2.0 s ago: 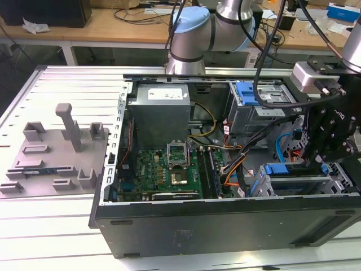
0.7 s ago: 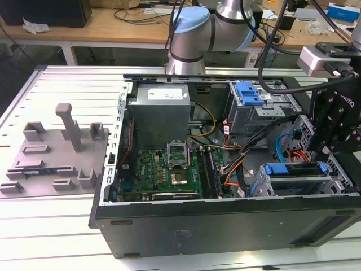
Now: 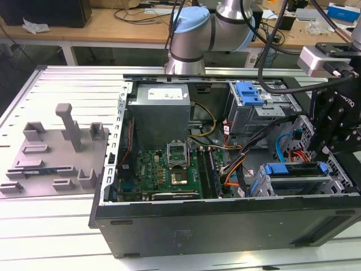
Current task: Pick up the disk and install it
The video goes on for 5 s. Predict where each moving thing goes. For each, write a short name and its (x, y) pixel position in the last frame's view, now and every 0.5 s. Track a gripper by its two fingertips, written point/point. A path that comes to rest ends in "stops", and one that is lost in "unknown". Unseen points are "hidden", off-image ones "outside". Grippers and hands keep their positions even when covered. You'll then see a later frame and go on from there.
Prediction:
gripper: (314, 149)/(319, 158) (311, 144)/(316, 152) (313, 147)/(320, 154) (309, 135)/(315, 141) (309, 132)/(316, 137) (307, 127)/(313, 132) (302, 127)/(309, 131) (297, 127)/(302, 132) (297, 128)/(302, 132) stops

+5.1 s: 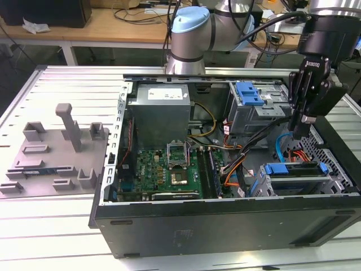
blue SATA cable with black connector: (287, 143) (287, 143) (287, 144) (287, 146) (287, 149) (289, 151) (288, 150) (287, 149) (286, 146) (286, 149) (286, 150)
gripper: (296, 130)/(301, 134) (297, 132)/(300, 133) (297, 133)/(299, 134) (298, 140)/(300, 141) (300, 144)/(301, 146) (302, 151)/(304, 153) (303, 148)/(304, 150) (298, 141)/(300, 144) (298, 138)/(299, 141) (298, 144)/(299, 147) (300, 151)/(302, 154)

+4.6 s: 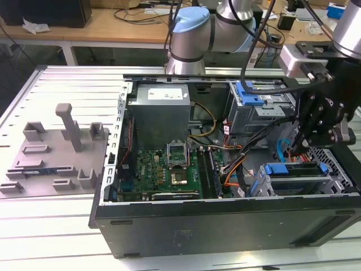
gripper: (298, 146)/(300, 149) (300, 151)/(302, 154) (301, 151)/(302, 154) (301, 152)/(303, 155) (302, 153)/(304, 156) stops

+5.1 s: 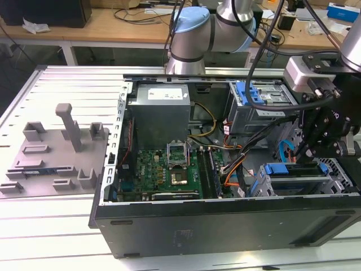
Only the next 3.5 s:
gripper: (302, 155)/(303, 158) (301, 156)/(303, 159) (301, 157)/(302, 159) (300, 157)/(301, 160) (299, 158)/(301, 161) (299, 159)/(300, 162) (300, 153)/(304, 161) (306, 143)/(311, 153)

